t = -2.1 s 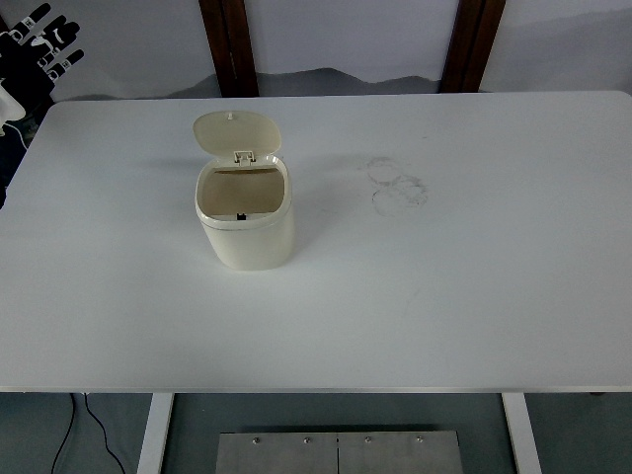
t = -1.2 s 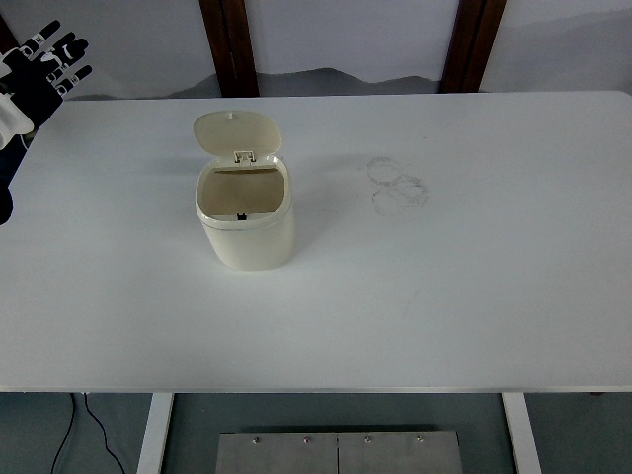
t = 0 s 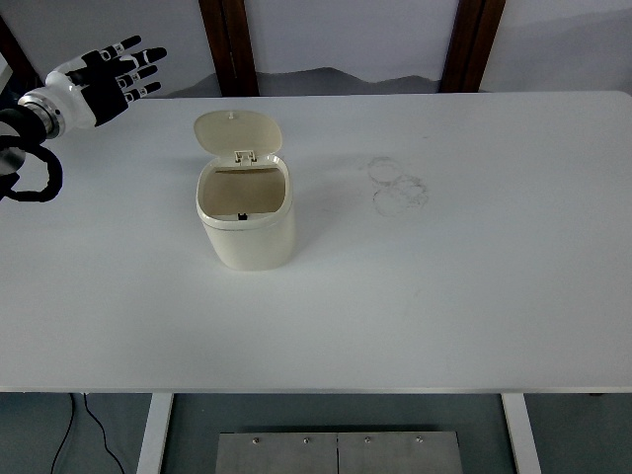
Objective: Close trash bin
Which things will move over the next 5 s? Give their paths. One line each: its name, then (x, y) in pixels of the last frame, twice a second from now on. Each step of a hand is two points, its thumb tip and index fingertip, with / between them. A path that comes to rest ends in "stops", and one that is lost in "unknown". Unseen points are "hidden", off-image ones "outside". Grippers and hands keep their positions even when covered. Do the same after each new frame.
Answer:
cream trash bin lid: (237, 134) (237, 134) (237, 134) (237, 134) (237, 134) (237, 134) (237, 134) (237, 138) (238, 156) (239, 175) (240, 182)
black and white robot hand: (165, 52)/(139, 39) (232, 75)/(209, 39) (238, 114)/(219, 67) (256, 115)/(245, 60) (267, 107)/(264, 48) (281, 108)/(278, 54) (277, 107)/(271, 56) (271, 135)/(265, 86) (287, 160)/(280, 115) (276, 183)/(268, 142) (259, 191)/(251, 152)

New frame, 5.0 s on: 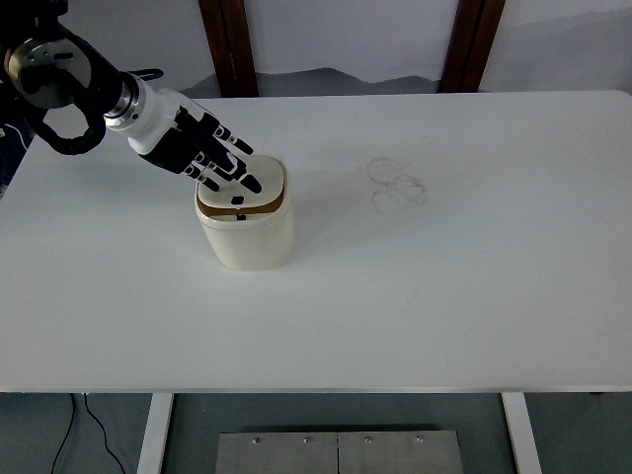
black and white robot hand: (260, 191)/(252, 152) (252, 197)/(244, 160) (250, 201)/(242, 165) (249, 198)/(240, 162) (255, 193)/(246, 157) (269, 191)/(259, 153) (272, 195)/(262, 157) (269, 196)/(258, 159) (274, 165)/(264, 127) (263, 81)/(246, 41) outside

